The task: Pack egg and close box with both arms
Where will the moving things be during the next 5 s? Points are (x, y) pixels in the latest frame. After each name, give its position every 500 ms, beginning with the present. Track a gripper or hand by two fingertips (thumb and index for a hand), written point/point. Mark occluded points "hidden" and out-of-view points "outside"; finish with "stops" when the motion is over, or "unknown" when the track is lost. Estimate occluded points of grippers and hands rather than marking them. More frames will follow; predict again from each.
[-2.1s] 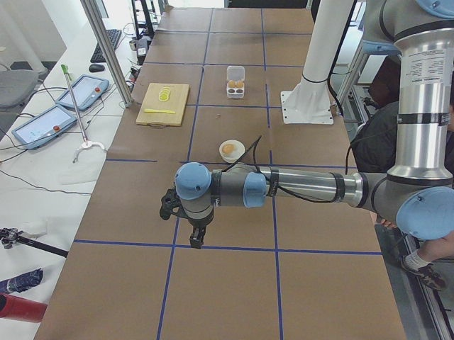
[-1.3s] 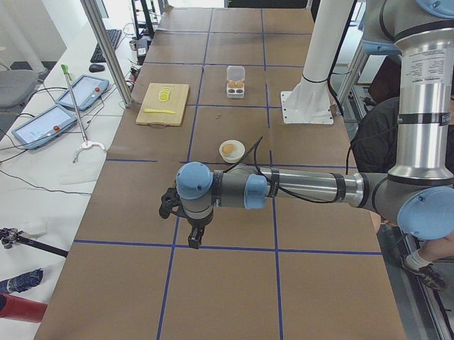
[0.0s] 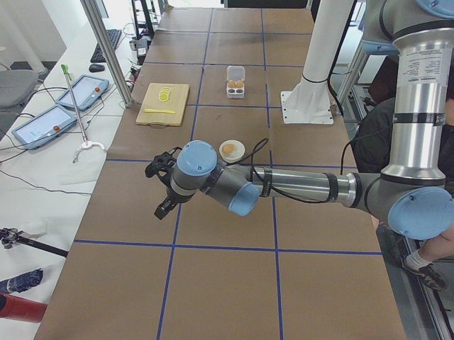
robot's left gripper: (163, 214)/(182, 195) (157, 200)/(178, 185) (173, 184)/(189, 167) (196, 167)/(206, 149) (215, 154)/(219, 138) (223, 148)/(221, 136) (224, 152)/(222, 143) (228, 153)/(225, 144) stops

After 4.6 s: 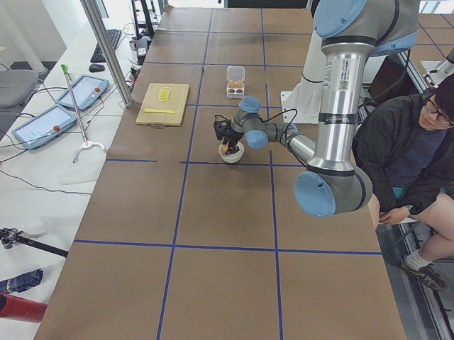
brown egg: (226, 149) (226, 150) (226, 150) (226, 151) (226, 151) (226, 150) (224, 142) (221, 131) (219, 117) (219, 92) (223, 79)
hand on the right: (383, 214)/(378, 220) (383, 214)/(378, 220) (387, 211)/(381, 218) (402, 197)/(395, 204) (429, 169)/(421, 166) (439, 195)/(432, 191) (436, 198)/(430, 194) (429, 192)/(422, 189) (424, 187)/(416, 185) (429, 189)/(422, 187) (429, 187)/(421, 185)
robot's left gripper: (227, 154)/(225, 145) (230, 154)/(228, 145) (231, 155)/(228, 146) (230, 156)/(228, 147) (231, 156)/(228, 147) (230, 155)/(228, 147) (230, 152)/(228, 145) (227, 141)/(225, 133) (218, 111)/(218, 103) (219, 94)/(221, 87) (224, 80)/(229, 73)

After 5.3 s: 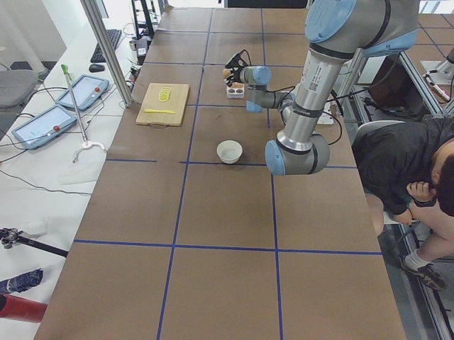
brown egg: (227, 73) (229, 76) (231, 79) (233, 83) (234, 83) (235, 83) (236, 83) (237, 84) (238, 86) stops
hand on the right: (428, 186)/(420, 183) (429, 190)/(420, 188) (429, 193)/(420, 192) (430, 197)/(420, 197) (427, 195)/(417, 195) (424, 192)/(414, 193) (421, 189)/(412, 191) (421, 187)/(413, 189) (421, 186)/(411, 188) (420, 185)/(410, 186) (425, 185)/(416, 184)
robot's left gripper: (226, 77)/(231, 72) (229, 80)/(236, 76) (232, 86)/(238, 82) (233, 87)/(239, 83) (234, 86)/(240, 82) (234, 86)/(241, 82) (235, 86)/(241, 83) (236, 87)/(242, 83) (236, 87)/(243, 83) (236, 87)/(244, 82) (235, 84)/(244, 78)

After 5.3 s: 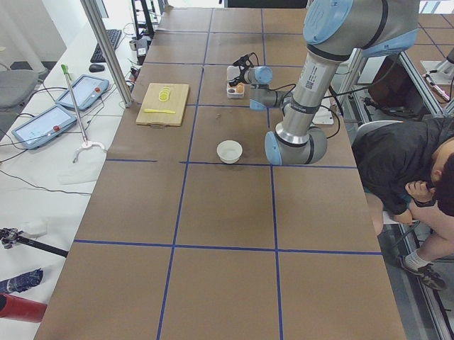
robot's left gripper: (231, 82)/(243, 74) (223, 89)/(234, 80) (196, 107)/(207, 97) (169, 153)/(185, 143) (164, 230)/(180, 210) (188, 251)/(198, 224) stops
robot's right gripper: (221, 4)/outside (221, 4)/outside (221, 4)/outside (221, 4)/outside (219, 5)/(219, 1) (224, 24)/(224, 19) (231, 49)/(232, 43) (236, 69)/(237, 63) (234, 80)/(236, 74) (228, 67)/(230, 60) (220, 45)/(219, 36)

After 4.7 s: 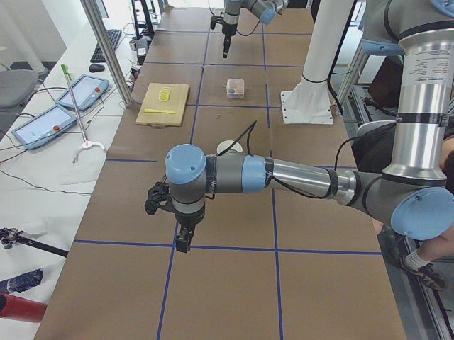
robot's left gripper: (187, 247)/(197, 221) (190, 247)/(200, 221) (195, 249)/(207, 224) (197, 251)/(208, 226) (195, 246)/(207, 222) (196, 245)/(208, 221) (197, 247)/(209, 222) (200, 249)/(212, 225) stops
robot's right gripper: (225, 59)/(226, 51) (216, 30)/(214, 22) (216, 5)/outside (229, 4)/outside (233, 5)/outside stops

